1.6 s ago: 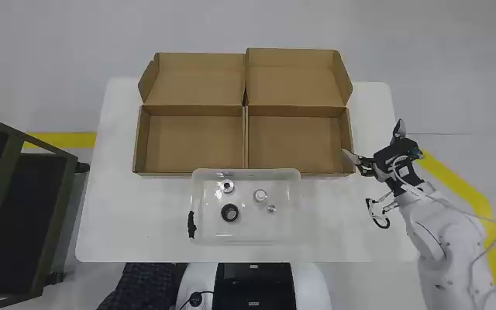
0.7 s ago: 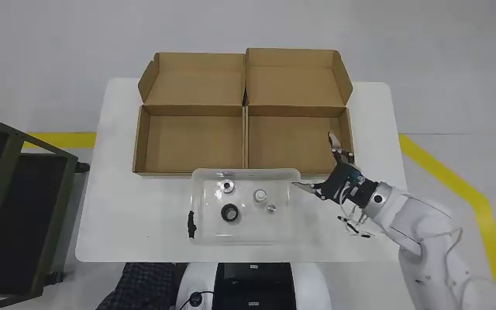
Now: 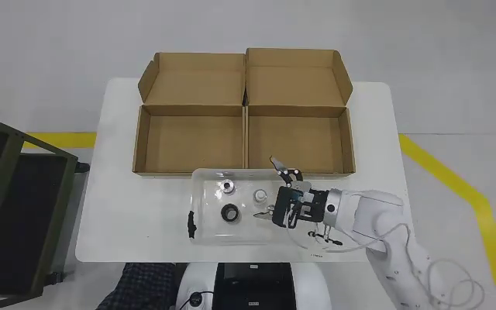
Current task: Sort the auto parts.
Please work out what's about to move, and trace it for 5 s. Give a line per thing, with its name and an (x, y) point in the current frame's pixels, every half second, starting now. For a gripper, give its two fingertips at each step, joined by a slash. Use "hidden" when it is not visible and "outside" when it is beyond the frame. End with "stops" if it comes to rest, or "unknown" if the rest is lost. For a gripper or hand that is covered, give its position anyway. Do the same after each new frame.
white spray bottle: (260, 196) (260, 196) (260, 196) (260, 196) (259, 195) (256, 192) (257, 169) (279, 136) (298, 122) (288, 123) (277, 128)
robot's right gripper: (255, 219)/(268, 161) (254, 227)/(262, 172) (254, 225)/(260, 180) (255, 214)/(262, 181) (254, 204)/(257, 189) (252, 203)/(255, 187) (245, 178)/(252, 160) (268, 144)/(275, 124) (296, 128)/(305, 106) (276, 133)/(286, 112) (267, 136)/(278, 120)

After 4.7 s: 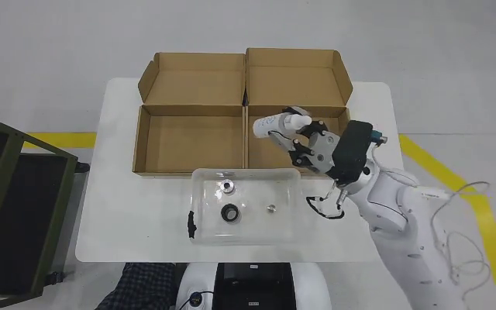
white spray bottle: (280, 125) (276, 130) (272, 135) (268, 140) (268, 143) stops
robot's right gripper: (270, 133)/(281, 114) (263, 138)/(274, 124) (262, 141)/(272, 129) (260, 143)/(269, 133) (259, 144)/(268, 134) (253, 159)/(278, 130) (251, 163)/(281, 120) (248, 212)/(265, 158) (257, 238)/(265, 183) (264, 224)/(269, 189) (266, 226)/(269, 196)

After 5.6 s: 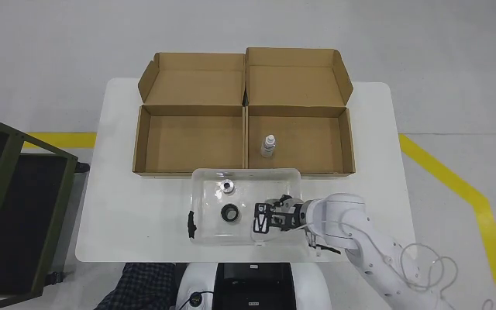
small metal part with beige cap: hidden hidden hidden hidden (232, 157) (234, 159) (235, 162) (250, 158) (276, 151) (288, 147) (290, 144)
robot's right gripper: (268, 219)/(269, 204) (262, 214)/(262, 206) (243, 199)/(245, 189) (228, 173)/(232, 161) (233, 167)/(237, 152) (240, 172)/(244, 154) (233, 168)/(238, 153) (242, 167)/(246, 156) (276, 152)/(280, 143) (282, 149)/(286, 142) (282, 146)/(286, 140)

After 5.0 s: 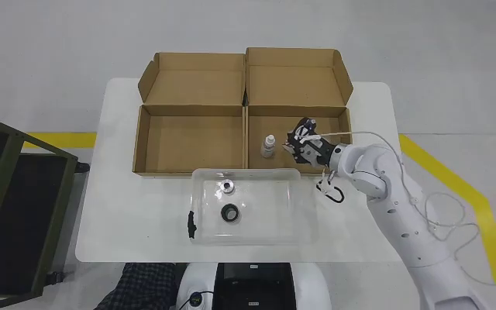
dark cylindrical sleeve: (229, 212) (229, 212) (229, 212) (229, 212) (229, 212) (229, 212) (229, 212) (229, 212) (229, 211) (227, 207) (225, 203)
robot's right gripper: (282, 146)/(286, 140) (282, 146)/(286, 140) (278, 152)/(289, 136) (275, 147)/(288, 126) (256, 181)/(267, 150) (234, 216)/(238, 183) (230, 229)/(232, 195) (229, 230)/(231, 193) (227, 227)/(228, 198) (225, 224)/(226, 201) (220, 218)/(222, 193)

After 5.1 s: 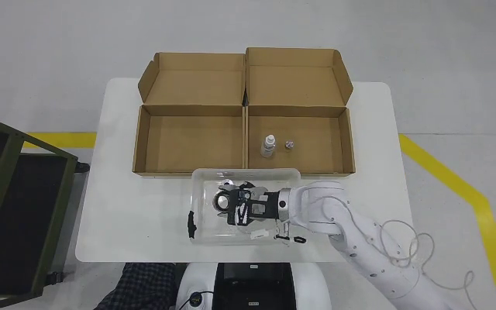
dark cylindrical sleeve: (224, 201) (223, 189) (233, 175) (248, 161) (242, 158) (229, 148) (223, 138) (221, 135) (222, 138) (224, 141) (225, 143)
robot's right gripper: (219, 216)/(221, 190) (214, 206)/(219, 176) (227, 192)/(234, 157) (243, 179)/(252, 144) (234, 176)/(244, 144) (219, 163)/(230, 136) (212, 149)/(222, 127) (214, 146)/(224, 127) (212, 145)/(222, 126) (212, 145)/(222, 127) (212, 148)/(221, 131)

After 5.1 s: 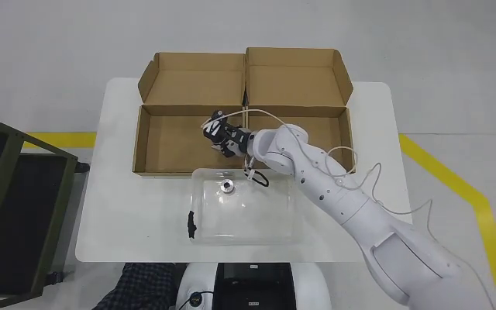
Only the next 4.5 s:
silver metal bushing: (227, 186) (227, 186) (227, 186) hidden (227, 186) (227, 186) (227, 186) hidden hidden (202, 195)
robot's right gripper: (212, 148)/(221, 131) (209, 146)/(220, 126) (194, 164)/(203, 132) (203, 214)/(205, 176) (214, 218)/(218, 181) (221, 210)/(225, 176) (222, 205)/(225, 176) (220, 198)/(222, 183) (214, 203)/(215, 187) (200, 204)/(202, 186)

